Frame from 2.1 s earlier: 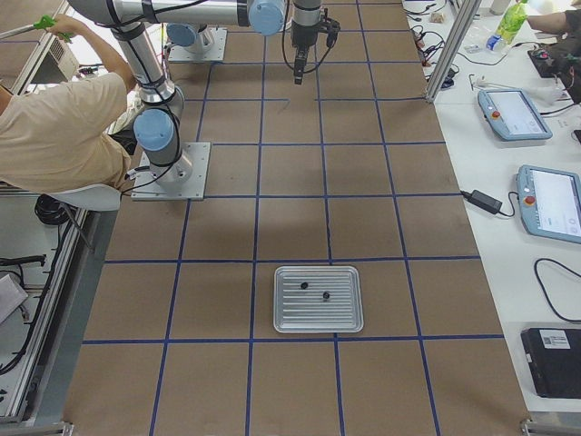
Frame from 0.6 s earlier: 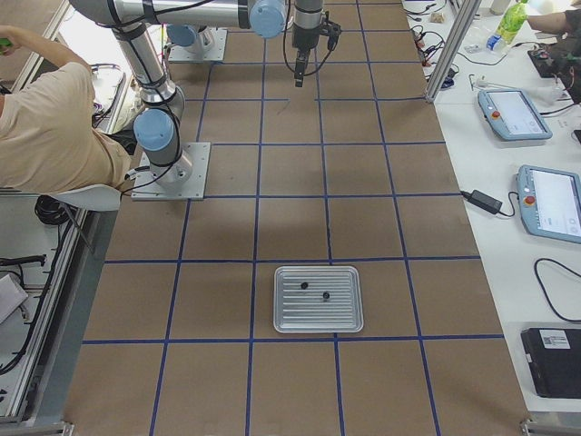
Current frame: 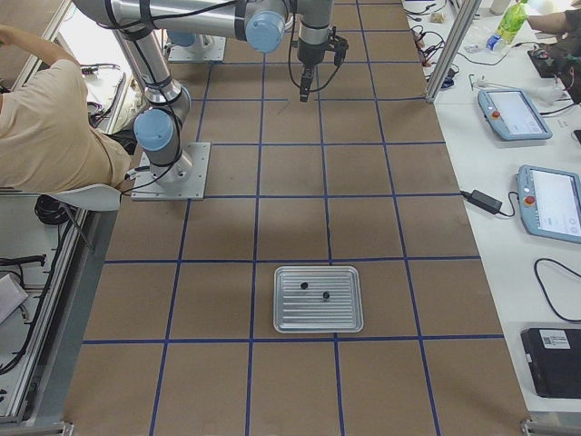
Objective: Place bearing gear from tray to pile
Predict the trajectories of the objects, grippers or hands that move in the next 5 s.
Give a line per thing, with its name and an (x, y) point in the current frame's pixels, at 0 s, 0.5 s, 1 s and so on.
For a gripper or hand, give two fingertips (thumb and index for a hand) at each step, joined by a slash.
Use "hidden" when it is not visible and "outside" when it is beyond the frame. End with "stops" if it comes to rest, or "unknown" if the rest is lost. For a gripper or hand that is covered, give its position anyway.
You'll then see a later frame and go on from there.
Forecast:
robot's right gripper: (307, 82)/(303, 100) (309, 113)/(309, 135) (309, 167)/(313, 192) (305, 216)/(311, 243) (304, 249)/(312, 275) (303, 263)/(310, 287) (304, 269)/(310, 292) (302, 274)/(307, 292) (302, 276)/(306, 291) (303, 282)/(304, 286) (303, 282)/(304, 286)

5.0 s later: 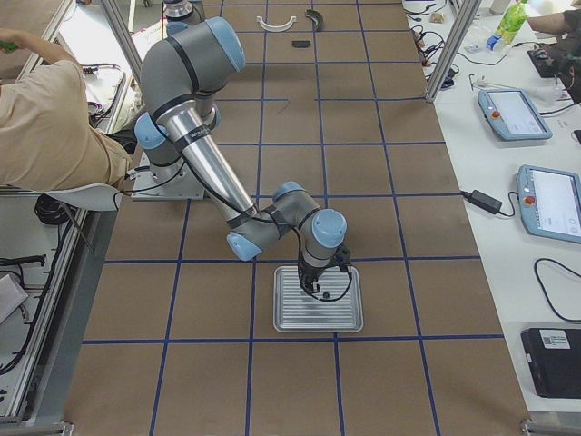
small black bearing gear: hidden hidden hidden (340, 176) hidden hidden hidden (305, 88) hidden hidden hidden
hand on the left: (2, 38)/(3, 51) outside outside outside outside outside outside (50, 19)/(47, 27) (58, 22)/(55, 30) (67, 24)/(63, 32) (70, 26)/(66, 33)
robot's left gripper: outside outside outside outside outside outside outside outside outside/(308, 1) (307, 7)/(307, 18) (310, 39)/(309, 50)
robot's right gripper: (303, 282)/(304, 286) (311, 261)/(313, 265) (333, 214)/(334, 218) (338, 163)/(339, 166) (326, 123)/(326, 125) (315, 94)/(315, 97) (305, 86)/(305, 88) (305, 83)/(305, 87) (316, 76)/(315, 92) (334, 98)/(335, 117) (338, 132)/(342, 152)

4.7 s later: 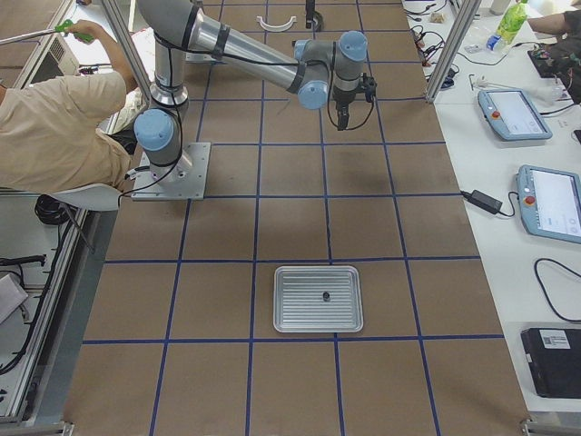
small black bearing gear: hidden hidden (304, 90) (307, 85) (312, 75) (318, 66) hidden hidden hidden hidden hidden
hand on the left: (70, 25)/(66, 33) (70, 27)/(66, 34) (71, 28)/(66, 35) (60, 27)/(55, 33) (39, 22)/(35, 29) (18, 18)/(15, 25) (17, 19)/(15, 26) (10, 21)/(7, 30) (10, 29)/(7, 37) (38, 43)/(33, 50) (74, 59)/(71, 64)
robot's left gripper: (308, 18)/(308, 29) (310, 51)/(310, 62) (306, 75)/(306, 87) (305, 80)/(304, 92) (308, 84)/(307, 88) (318, 63)/(318, 66) (314, 34)/(314, 37) (301, 30)/(301, 32) (295, 29)/(295, 31) (298, 22)/(297, 30) outside/(314, 8)
robot's right gripper: (338, 109)/(340, 129) (337, 147)/(343, 168) (327, 189)/(337, 212) (322, 226)/(334, 250) (323, 260)/(337, 285) (323, 276)/(335, 299) (322, 280)/(334, 302) (324, 285)/(331, 299) (324, 287)/(330, 297) (325, 289)/(328, 296) (329, 261)/(332, 267)

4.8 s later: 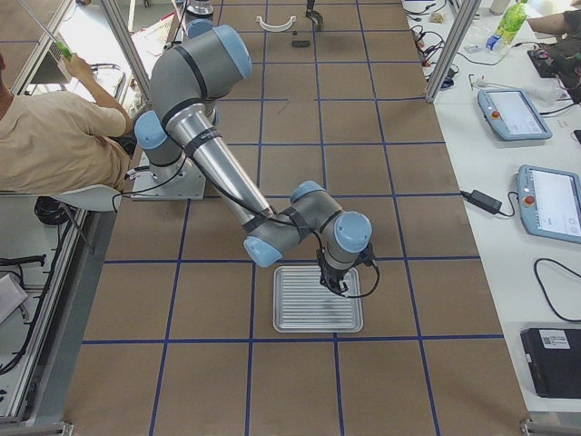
small black bearing gear: hidden hidden (345, 152) hidden hidden hidden hidden (302, 88) stops
hand on the left: (69, 54)/(63, 60) (82, 68)/(85, 73) (95, 81)/(108, 86) (89, 81)/(93, 85) (78, 76)/(71, 80) (66, 70)/(60, 69) (54, 64)/(49, 57) (47, 60)/(42, 50) (47, 64)/(41, 54) (45, 77)/(39, 70) (42, 85)/(36, 80)
hand on the right: outside outside (82, 93)/(90, 84) (75, 92)/(82, 83) (67, 91)/(73, 82) (65, 91)/(72, 83) (64, 91)/(71, 83) (63, 91)/(70, 84) (63, 92)/(70, 84) outside outside
robot's left gripper: (307, 9)/(307, 17) outside outside outside outside outside outside outside (309, 28)/(309, 39) (304, 63)/(305, 76) (303, 76)/(303, 89)
robot's right gripper: (325, 278)/(328, 284) (341, 219)/(344, 226) (348, 157)/(350, 162) (336, 117)/(337, 122) (323, 94)/(323, 99) (306, 84)/(306, 88) (303, 82)/(303, 87) (312, 74)/(312, 90) (324, 83)/(323, 101) (314, 86)/(313, 104) (307, 74)/(306, 92)

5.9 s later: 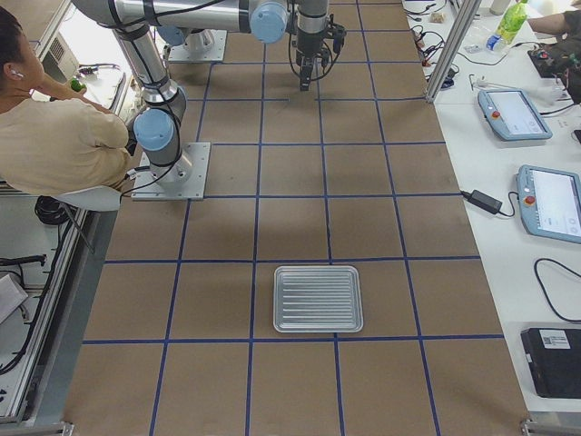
hand on the left: (33, 83)/(28, 75) (36, 69)/(33, 60) (40, 55)/(38, 45) (40, 54)/(38, 43) (39, 56)/(37, 45) (50, 62)/(47, 51) (62, 69)/(58, 58) (78, 74)/(77, 64) (93, 75)/(99, 65) outside outside
robot's left gripper: (303, 86)/(303, 89) (313, 68)/(313, 71) (313, 40)/(313, 43) (307, 26)/(306, 29) (301, 30)/(301, 32) (304, 27)/(304, 32) (312, 19)/(311, 29) (322, 4)/(321, 16) outside outside outside

